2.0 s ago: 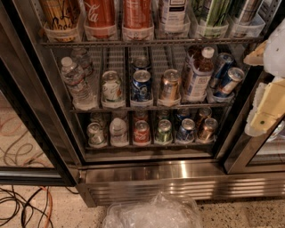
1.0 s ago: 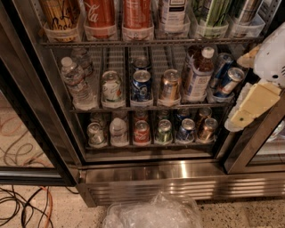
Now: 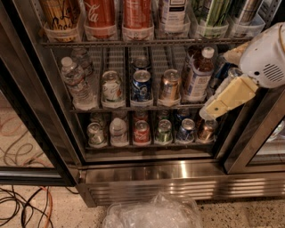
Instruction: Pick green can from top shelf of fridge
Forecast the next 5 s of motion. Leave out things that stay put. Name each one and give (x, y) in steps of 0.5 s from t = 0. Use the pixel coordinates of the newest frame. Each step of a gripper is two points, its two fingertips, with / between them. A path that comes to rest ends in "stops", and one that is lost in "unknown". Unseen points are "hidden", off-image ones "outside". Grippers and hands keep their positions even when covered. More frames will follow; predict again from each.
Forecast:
robot gripper: (204, 114)/(225, 56) (193, 107)/(223, 53) (180, 94)/(225, 51) (171, 80)/(227, 47) (170, 68)/(229, 41) (171, 56)/(231, 34) (175, 43)/(232, 28) (185, 34)/(233, 23) (194, 30)/(231, 21) (200, 27)/(229, 19) (206, 24)/(235, 16)

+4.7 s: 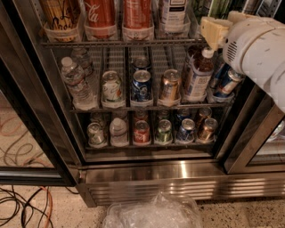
green soda can: (215, 12) (215, 12) (215, 12) (215, 12) (215, 12) (215, 12) (214, 12) (214, 11) (214, 8) (213, 5) (212, 7)
robot gripper: (201, 26)/(230, 19) (208, 22)/(237, 15) (209, 19)/(237, 12) (206, 16)/(234, 9) (202, 13)/(231, 6) (199, 10)/(228, 5) (198, 8)/(226, 4) (197, 7)/(225, 3) (199, 4)/(226, 2) (201, 1)/(227, 0) (198, 0)/(225, 0)

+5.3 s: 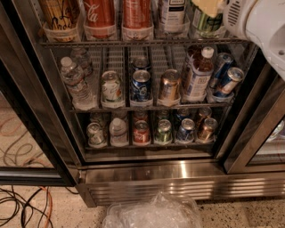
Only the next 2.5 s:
green soda can: (210, 10) (210, 25) (208, 36) (204, 46) (199, 60) (195, 69)
robot gripper: (194, 0)/(222, 0) (191, 23)/(219, 16) (189, 37)/(217, 26) (186, 47)/(213, 35) (180, 61)/(207, 48) (176, 70)/(203, 56)

